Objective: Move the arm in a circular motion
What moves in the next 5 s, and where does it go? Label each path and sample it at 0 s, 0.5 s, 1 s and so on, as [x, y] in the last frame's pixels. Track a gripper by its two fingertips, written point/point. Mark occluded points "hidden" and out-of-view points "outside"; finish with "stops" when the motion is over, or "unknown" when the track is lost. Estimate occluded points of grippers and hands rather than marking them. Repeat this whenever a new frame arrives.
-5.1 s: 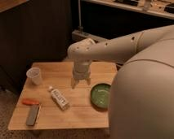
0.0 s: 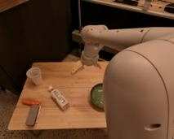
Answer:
robot's right gripper: [96, 70]/[74, 77] [97, 69]/[76, 75] [100, 67]/[78, 73] [103, 65]/[82, 70] [102, 68]/[81, 73] [117, 69]/[95, 72] [125, 78]/[100, 80] [134, 94]/[107, 94] [122, 98]/[97, 97] [123, 111]/[95, 111] [113, 108]/[85, 111]

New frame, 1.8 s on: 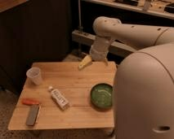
robot's right gripper: [102, 67]/[81, 72] [111, 68]/[89, 72] [120, 71]/[98, 74] [134, 89]/[107, 90] [127, 96]/[102, 95] [123, 105]/[95, 105] [119, 110]/[91, 113] [102, 106]/[73, 112] [93, 102]/[65, 109] [93, 102]/[65, 109] [89, 100]/[61, 108]

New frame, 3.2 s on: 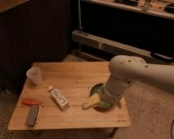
robot's right gripper: [113, 108]/[85, 111] [97, 105]/[68, 113] [92, 102]/[63, 109] [89, 101]/[62, 108] [88, 99]/[61, 106] [83, 95]/[56, 101] [75, 86]/[49, 92] [76, 77]/[53, 81] [82, 74]/[61, 77] [83, 74]/[63, 77] [85, 74]/[64, 76]

